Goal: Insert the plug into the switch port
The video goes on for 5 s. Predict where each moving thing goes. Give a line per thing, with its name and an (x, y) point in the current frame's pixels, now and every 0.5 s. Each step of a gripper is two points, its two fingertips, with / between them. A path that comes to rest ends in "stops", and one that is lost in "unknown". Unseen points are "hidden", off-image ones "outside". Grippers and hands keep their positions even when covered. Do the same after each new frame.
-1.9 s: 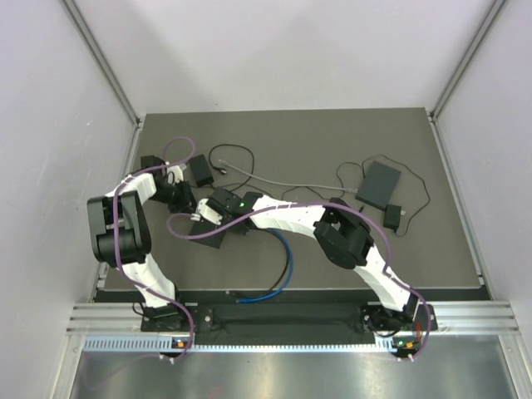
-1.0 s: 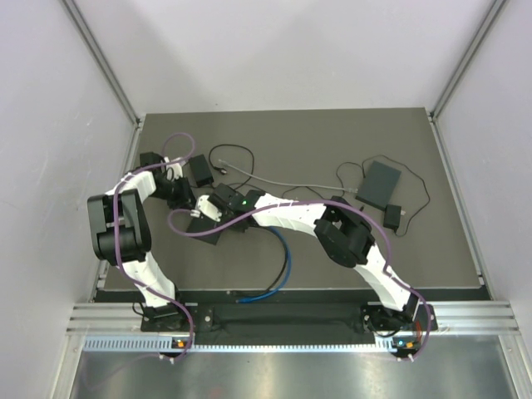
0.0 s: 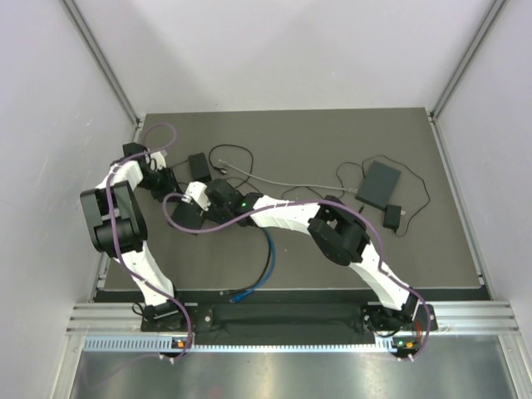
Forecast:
black network switch: (378, 185) (378, 185) (378, 185) (378, 185) (376, 190) (374, 198) (376, 209) (377, 214) stops
small black power adapter: (392, 217) (392, 217) (392, 217) (392, 217) (392, 217) (393, 217) (398, 220) (401, 222) stops
robot's left gripper: (180, 200)/(185, 198) (174, 174)/(184, 170) (258, 168)/(268, 179) (284, 194)/(292, 205) (280, 196)/(288, 206) (278, 196)/(286, 206) (280, 202)/(287, 212) (277, 200)/(285, 211) (266, 201)/(275, 211) stops
robot's right gripper: (215, 216)/(218, 209) (252, 182)/(269, 159) (385, 159)/(411, 154) (385, 162)/(405, 163) (362, 163)/(380, 163) (358, 188)/(374, 179) (360, 198)/(379, 183) (373, 202)/(399, 200) (356, 199)/(373, 193) (355, 218)/(362, 213) (367, 222)/(371, 219)

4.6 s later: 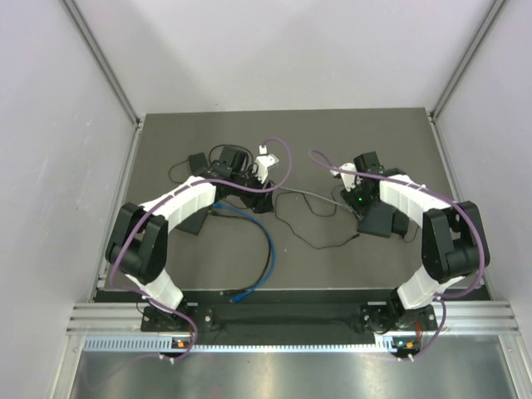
black network switch: (376, 213) (379, 214) (382, 215) (385, 215) (385, 215) (386, 215) (385, 215) (384, 215) (382, 216) (371, 219) (363, 222)
robot's left gripper: (265, 201)/(274, 210) (267, 202)/(275, 211) (302, 219)/(304, 231) (348, 223)/(350, 233) (353, 230)/(356, 239) (356, 234)/(359, 243) (357, 234)/(360, 242) (361, 245)/(361, 246) (343, 240)/(343, 241) (330, 242)/(330, 243) (340, 237)/(340, 238)
robot's right gripper: (358, 217)/(363, 213) (369, 225)/(373, 221) (373, 203)/(389, 198) (393, 206)/(412, 206) (397, 205)/(413, 206) (397, 205)/(411, 206) (397, 204)/(411, 205) (397, 205)/(410, 207) (393, 208)/(403, 209) (382, 211)/(384, 212) (370, 216)/(374, 218)

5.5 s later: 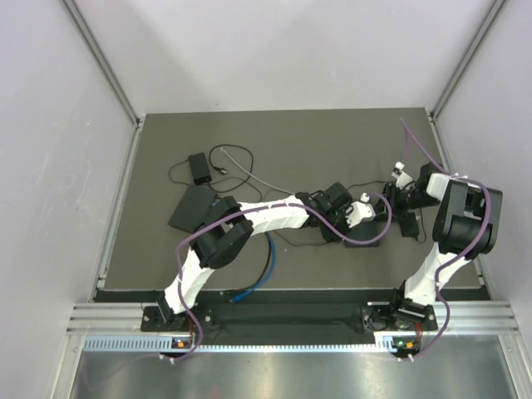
black network switch: (361, 223) (362, 224) (362, 224) (362, 224) (361, 224) (359, 224) (359, 224) (358, 224) (347, 226) (336, 228) (325, 229)
grey ethernet cable: (278, 189) (278, 189) (278, 189) (278, 189) (278, 189) (278, 190) (278, 190) (278, 190) (275, 191) (271, 191) (265, 190)
robot's left gripper: (340, 240)/(340, 240) (341, 240)/(341, 241) (343, 239)/(343, 240) (344, 240)/(344, 240) (345, 240)/(346, 241) (335, 228)/(339, 236) (335, 233)/(338, 243) (337, 242)/(337, 243) (330, 242)/(330, 243) (296, 193)/(301, 204) (247, 162)/(255, 164)
robot's right gripper: (368, 217)/(373, 220) (368, 218)/(373, 220) (368, 218)/(373, 221) (367, 218)/(372, 221) (366, 217)/(370, 220) (365, 218)/(373, 224) (372, 228)/(380, 231) (372, 230)/(377, 232) (363, 229)/(365, 229) (347, 237)/(352, 240) (330, 237)/(340, 243)

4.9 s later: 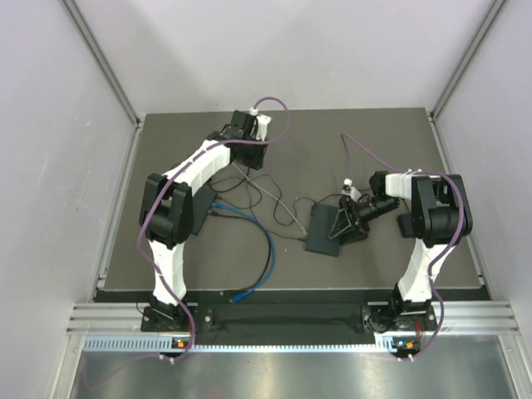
grey ethernet cable: (265, 190) (265, 190) (265, 190) (263, 189) (264, 188) (258, 176) (255, 112) (302, 125) (332, 146) (343, 156) (351, 178)
robot's left gripper: (254, 163)/(261, 166) (225, 158)/(231, 157) (226, 159)/(230, 158) (227, 152)/(236, 150) (230, 156)/(240, 154) (240, 141)/(240, 141) (256, 48)/(256, 48) (313, 74)/(313, 74) (346, 107)/(346, 107) (350, 112)/(350, 112) (290, 121)/(295, 138)
robot's right gripper: (331, 237)/(340, 243) (343, 223)/(358, 227) (355, 213)/(372, 217) (358, 215)/(375, 218) (359, 215)/(376, 218) (362, 208)/(379, 210) (385, 165)/(404, 161) (384, 95)/(403, 78) (356, 86)/(363, 78) (348, 88)/(349, 88) (336, 137)/(336, 137)

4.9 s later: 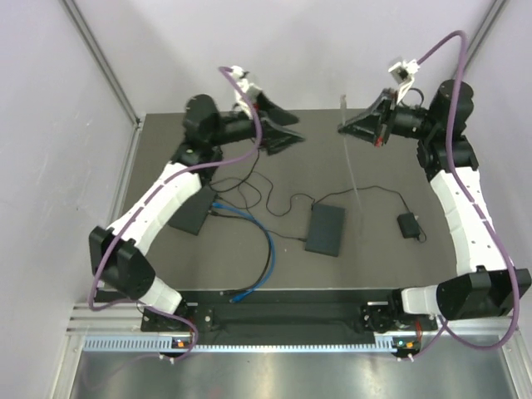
grey ethernet cable: (352, 172) (348, 219) (343, 246) (345, 254) (356, 244) (368, 230) (380, 217) (380, 219) (380, 220) (380, 221) (394, 233)
small black power adapter: (408, 224) (408, 224) (408, 224) (408, 224) hidden hidden hidden (460, 229) (460, 229) (460, 229) hidden
robot's left gripper: (300, 120)/(305, 137) (298, 145)/(296, 169) (303, 180)/(294, 203) (305, 203)/(301, 209) (291, 186)/(291, 186) (300, 180)/(300, 180) (321, 205)/(321, 205) (324, 206)/(324, 206) (324, 208)/(324, 208) (322, 206)/(325, 204) (303, 186)/(311, 199)
robot's right gripper: (338, 127)/(338, 127) (323, 182)/(323, 182) (308, 217)/(308, 217) (304, 222)/(304, 222) (342, 169)/(354, 161) (371, 159)/(386, 141) (344, 208)/(346, 194) (329, 209)/(329, 200) (328, 209)/(328, 203) (329, 206)/(329, 206) (367, 187)/(367, 187)

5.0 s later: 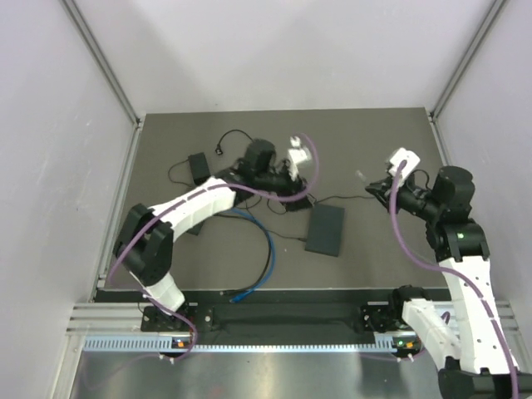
black network switch: (325, 229) (325, 229) (318, 227) (291, 219) (285, 217) (285, 217) (285, 217) (287, 219) (287, 219) (290, 222) (291, 224)
grey ethernet cable: (395, 234) (406, 237) (423, 235) (416, 245) (399, 250) (383, 241) (376, 239) (374, 240) stops
robot's left gripper: (307, 191)/(313, 205) (346, 219)/(344, 235) (341, 229)/(337, 243) (311, 218)/(310, 232) (277, 186)/(285, 194) (267, 194)/(278, 196) (279, 193)/(289, 194) (282, 194)/(292, 196) (265, 187)/(276, 188) (276, 204)/(286, 205) (281, 204)/(290, 205)
robot's right gripper: (369, 185)/(369, 185) (396, 179)/(396, 179) (400, 189)/(400, 189) (383, 213)/(383, 213) (349, 221)/(349, 221) (333, 208)/(333, 208) (326, 210)/(326, 210) (325, 215)/(325, 215) (325, 214)/(325, 214) (324, 216)/(324, 216) (325, 219)/(325, 219)

